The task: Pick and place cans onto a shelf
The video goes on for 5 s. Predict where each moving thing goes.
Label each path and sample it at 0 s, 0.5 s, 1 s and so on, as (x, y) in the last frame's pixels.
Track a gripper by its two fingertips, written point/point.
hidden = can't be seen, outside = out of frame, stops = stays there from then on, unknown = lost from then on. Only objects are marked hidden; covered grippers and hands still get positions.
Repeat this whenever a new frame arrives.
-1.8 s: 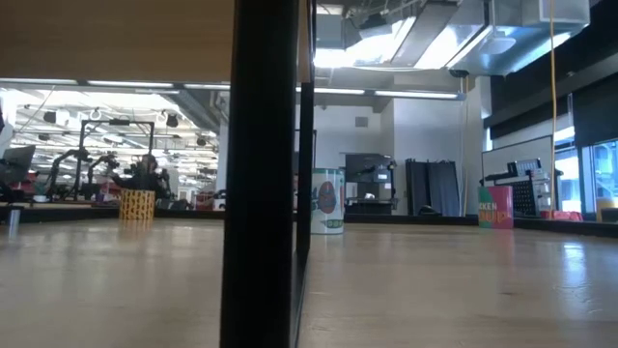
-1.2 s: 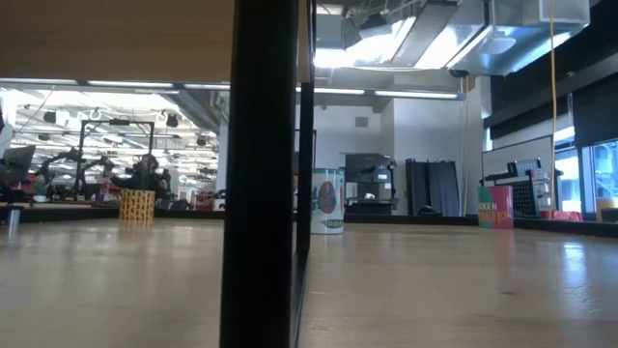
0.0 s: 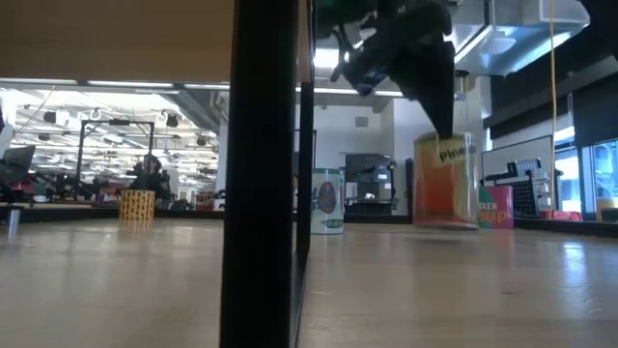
orange and yellow pineapple can: (446, 181) (447, 191) (437, 195) stops
left gripper: outside outside outside outside outside outside outside (442, 114)/(449, 108) (444, 127)/(450, 121) (443, 141)/(449, 136) (442, 143)/(448, 138)
right gripper: (444, 138)/(449, 138) (449, 151)/(453, 149) (425, 146)/(429, 144) (341, 46)/(346, 43) outside outside outside outside outside outside outside

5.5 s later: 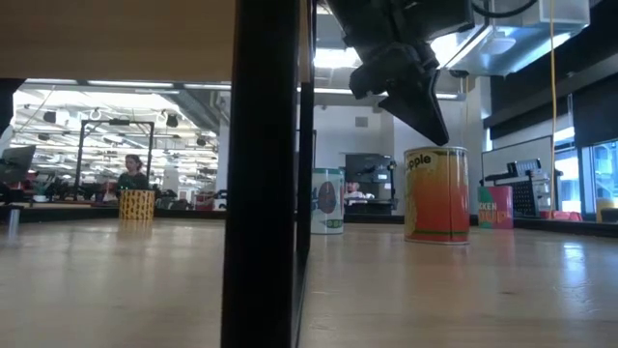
orange and yellow pineapple can: (436, 195) (429, 195) (429, 195) (427, 195) (431, 186) (442, 142) (430, 83) (373, 13) hidden hidden hidden
left gripper: (440, 145)/(446, 140) (446, 140)/(452, 135) (442, 141)/(448, 136) (432, 152)/(438, 149) (435, 146)/(439, 143) (440, 100)/(445, 98) (443, 72)/(448, 71) outside outside outside outside

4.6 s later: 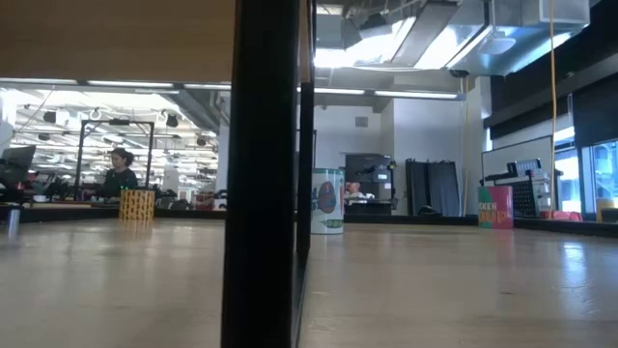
right gripper: outside outside outside outside outside outside outside (362, 29)/(367, 27) (339, 85)/(343, 83) (333, 115)/(338, 113) (326, 140)/(332, 136)

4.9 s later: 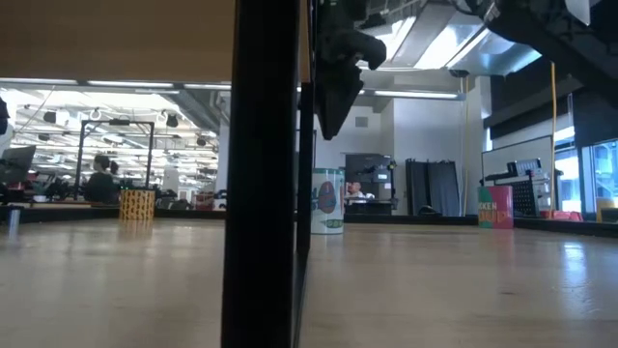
white and teal bean can: (325, 201) (325, 201) (325, 201) (322, 201) (321, 201) (311, 201) (302, 184) (306, 149) (299, 112) hidden hidden
right gripper: (326, 139)/(332, 136) (323, 141)/(329, 136) (345, 175)/(349, 171) (333, 166)/(339, 161) (333, 172)/(331, 169) (319, 176)/(313, 174) (308, 157)/(304, 156) (312, 123)/(307, 123) (306, 81)/(301, 82) outside outside

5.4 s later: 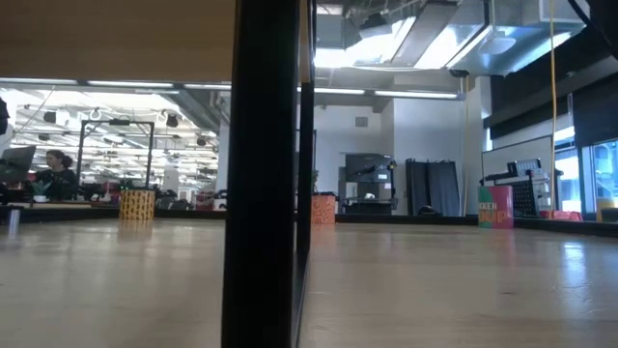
right gripper: outside outside outside outside outside outside outside outside outside (321, 14)/(324, 12) (338, 56)/(341, 53)

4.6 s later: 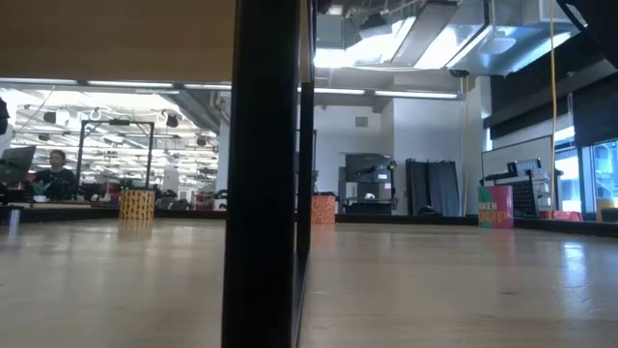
right gripper: (321, 14)/(324, 12) (342, 67)/(346, 64) (351, 84)/(354, 82) (359, 102)/(363, 100) (377, 121)/(380, 120) (394, 141)/(397, 140) (411, 160)/(413, 159) (438, 174)/(442, 173) (450, 173)/(454, 172) (453, 174)/(460, 174) (467, 178)/(476, 176)

